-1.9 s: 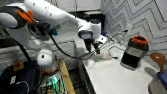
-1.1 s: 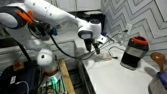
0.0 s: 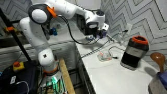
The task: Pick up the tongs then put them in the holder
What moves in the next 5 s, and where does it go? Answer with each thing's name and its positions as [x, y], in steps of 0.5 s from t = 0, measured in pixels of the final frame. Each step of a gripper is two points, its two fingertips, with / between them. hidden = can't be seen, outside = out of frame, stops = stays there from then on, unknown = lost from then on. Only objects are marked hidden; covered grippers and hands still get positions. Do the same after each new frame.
gripper: [101, 39]/[98, 33] [103, 39]/[99, 35] [106, 35]/[101, 33] [106, 31]/[100, 30] [108, 33]/[102, 33] [109, 37]/[103, 37] [107, 40]/[104, 40] [109, 38]/[104, 38] [111, 40]/[108, 40] [108, 40]/[108, 40] [107, 38]/[107, 38]

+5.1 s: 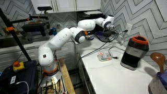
grey tongs: [110, 39] [110, 39] [110, 40] [108, 40] [106, 36] [103, 31] [100, 26] [94, 24] [91, 24] [84, 27] [81, 28]
gripper: [106, 39]/[106, 39] [106, 40]/[104, 40] [107, 41]/[103, 40] [105, 41]/[105, 41] [107, 37]/[106, 37] [106, 30]/[105, 30] [101, 27]/[100, 27] [93, 24]/[93, 24] [91, 24]/[91, 24] [81, 28]/[81, 27] [77, 28]/[77, 28]

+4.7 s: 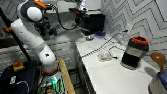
grey tongs: [81, 28] [80, 28] [80, 30] [80, 34] [83, 41] [95, 43] [125, 52] [142, 56] [149, 61] [155, 66] [159, 65]
gripper: [77, 28]/[77, 28] [77, 28]/[77, 28] [76, 30]/[76, 30] [75, 34]/[75, 34] [77, 41]/[76, 41] [88, 43]/[87, 43] [123, 59]/[122, 59] [135, 62]/[134, 63] [147, 59]/[146, 59] [166, 71]/[165, 71] [161, 65]/[160, 65]

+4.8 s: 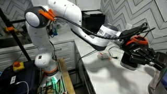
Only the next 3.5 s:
grey tongs: [159, 69] [160, 58] [160, 48] [160, 40] hidden hidden hidden hidden
gripper: [164, 68]/[163, 68] [162, 62]/[162, 62] [163, 50]/[162, 51] outside outside outside outside outside

